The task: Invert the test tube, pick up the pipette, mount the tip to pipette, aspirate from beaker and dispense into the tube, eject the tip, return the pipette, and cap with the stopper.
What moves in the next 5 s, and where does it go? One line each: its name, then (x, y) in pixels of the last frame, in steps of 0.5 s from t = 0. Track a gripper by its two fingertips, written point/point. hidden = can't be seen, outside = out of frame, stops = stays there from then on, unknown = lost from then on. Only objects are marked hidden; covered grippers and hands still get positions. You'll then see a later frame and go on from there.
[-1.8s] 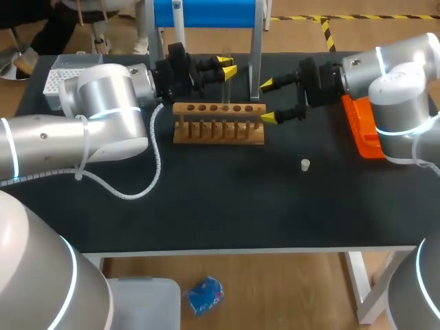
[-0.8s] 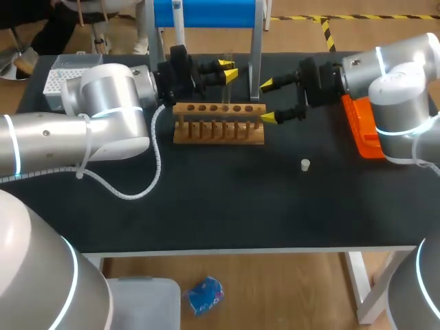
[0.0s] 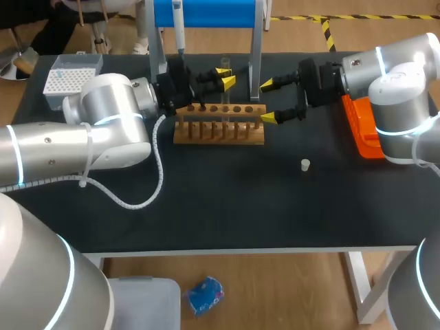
clear glass test tube: (225, 92) (225, 94) (225, 96) (225, 99) stops
robot's left gripper: (232, 72)/(235, 77) (233, 75)/(236, 79) (231, 78)/(233, 82) (231, 78)/(234, 82) (227, 72)/(238, 87) (226, 71)/(239, 89) (227, 70)/(239, 89) (230, 71)/(241, 90) (230, 67)/(242, 86) (232, 38)/(242, 60) (206, 17)/(214, 42)

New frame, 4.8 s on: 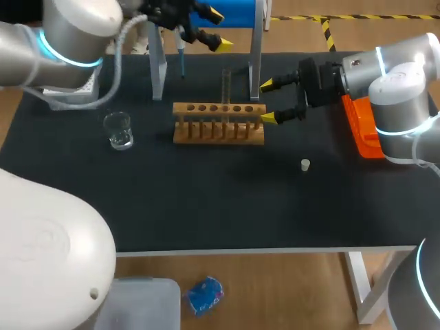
robot's left gripper: (224, 22)/(232, 45) (180, 16)/(188, 45) (165, 15)/(175, 44) (62, 31)/(83, 51) (42, 39)/(68, 58) (30, 53)/(56, 66) (18, 65)/(45, 73) (27, 66)/(56, 72) (31, 67)/(60, 73) (42, 74)/(71, 76) (46, 74)/(75, 74)

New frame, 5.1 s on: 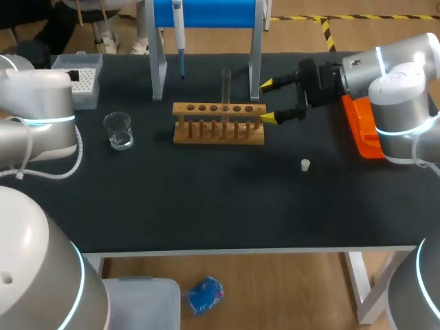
robot's left gripper: (47, 73)/(76, 74) (47, 69)/(76, 69) (44, 69)/(73, 68) (46, 69)/(72, 69) (50, 69)/(69, 69) (58, 71)/(61, 71) (58, 72)/(61, 72) (57, 69)/(60, 69) (55, 61)/(57, 61) (50, 51)/(53, 51) (65, 33)/(67, 34)

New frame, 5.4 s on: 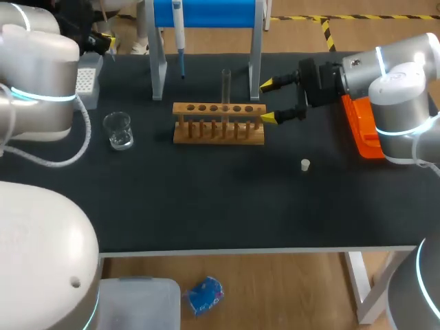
blue pipette tip: (112, 49) (100, 52) (145, 55) (177, 68) (186, 76) (188, 78) (204, 86) (220, 94) (235, 102) stops
robot's left gripper: (111, 39)/(113, 40) (97, 40)/(98, 41) (148, 42)/(149, 44) (182, 58)/(182, 60) (192, 66)/(192, 68) (194, 67)/(194, 69) (213, 72)/(213, 74) (240, 85)/(240, 87) (241, 92)/(242, 94) stops
robot's right gripper: (259, 118)/(258, 92) (259, 118)/(258, 92) (259, 118)/(258, 92) (271, 133)/(267, 104) (251, 139)/(245, 112) (248, 136)/(242, 110) (248, 136)/(242, 110) (248, 136)/(242, 110) (248, 136)/(242, 110) (244, 129)/(238, 102) (232, 120)/(227, 93)

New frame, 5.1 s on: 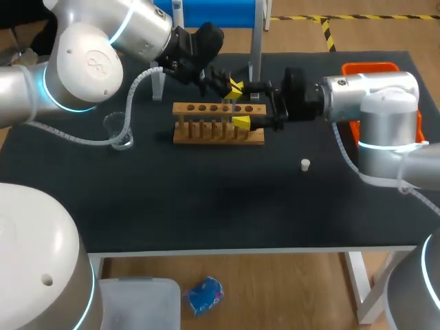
blue pipette tip: (234, 102) (234, 102) (234, 102) (237, 106) (269, 116) (300, 123) (307, 126) stops
robot's left gripper: (240, 93)/(240, 95) (240, 93)/(240, 95) (240, 92)/(240, 95) (239, 89)/(241, 98) (238, 81)/(243, 107) (238, 81)/(243, 107) (238, 81)/(243, 107) (234, 79)/(241, 103) (139, 61)/(157, 78) (108, 56)/(135, 65) (114, 46)/(145, 54)
robot's right gripper: (229, 120)/(225, 93) (223, 113)/(220, 97) (224, 105)/(223, 104) (225, 108)/(225, 106) (256, 116)/(256, 114) (292, 124)/(291, 122) (296, 128)/(296, 126) stops

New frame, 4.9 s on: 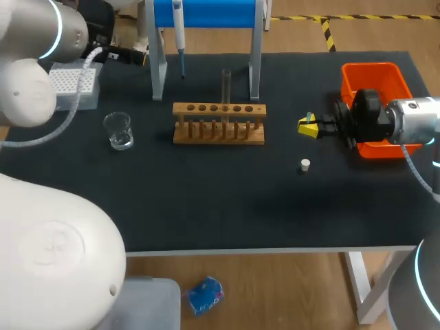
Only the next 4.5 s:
robot's left gripper: (111, 49)/(142, 57) (126, 30)/(157, 34) (150, 23)/(181, 25) (156, 22)/(188, 24) (156, 15)/(188, 16) (158, 11)/(190, 11) (158, 10)/(190, 8) (158, 11)/(190, 9) (159, 11)/(188, 10) (168, 11)/(178, 11)

